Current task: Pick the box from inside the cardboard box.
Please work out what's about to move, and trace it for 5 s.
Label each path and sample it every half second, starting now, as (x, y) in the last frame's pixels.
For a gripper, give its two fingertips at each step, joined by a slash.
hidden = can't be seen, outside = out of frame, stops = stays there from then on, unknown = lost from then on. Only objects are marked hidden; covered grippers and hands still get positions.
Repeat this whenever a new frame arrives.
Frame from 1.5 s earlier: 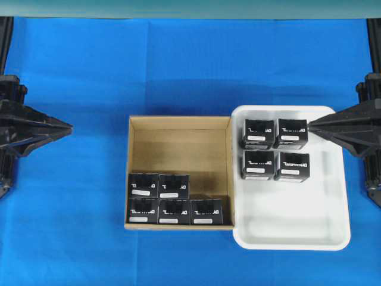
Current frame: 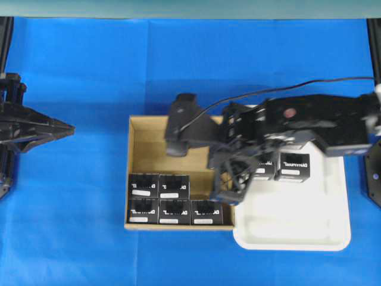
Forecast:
small black box with white label: (174, 187) (174, 187) (174, 187) (174, 187) (174, 187) (174, 187) (174, 187) (174, 187) (175, 184) (175, 180) (203, 179)
robot's left gripper: (56, 121)/(56, 121) (58, 123)/(58, 123) (61, 129)/(61, 129) stops
robot's right gripper: (210, 169)/(211, 168) (189, 177)/(190, 167) (175, 196)/(174, 155) (169, 198)/(167, 159) (168, 204)/(166, 164) (170, 193)/(169, 154) (166, 191)/(166, 153) (170, 196)/(168, 159) (167, 187)/(166, 164) (169, 186)/(168, 163) (181, 158)/(180, 131)

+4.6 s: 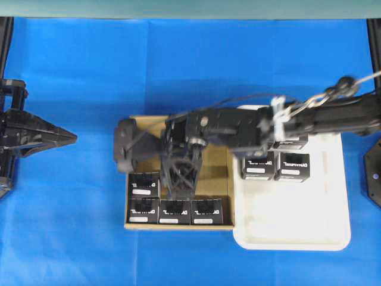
small black box with white label: (176, 179) (210, 179) (245, 179) (256, 184) (261, 191) (264, 196) (261, 196) stops
robot's right gripper: (167, 181)/(167, 158) (188, 157)/(187, 129) (233, 189)/(232, 160) (266, 216)/(265, 188) (263, 218)/(262, 193) (257, 214)/(255, 189) (252, 213)/(251, 189) (252, 220)/(250, 182) (252, 219)/(250, 181) (252, 205)/(252, 162) (268, 190)/(266, 145)

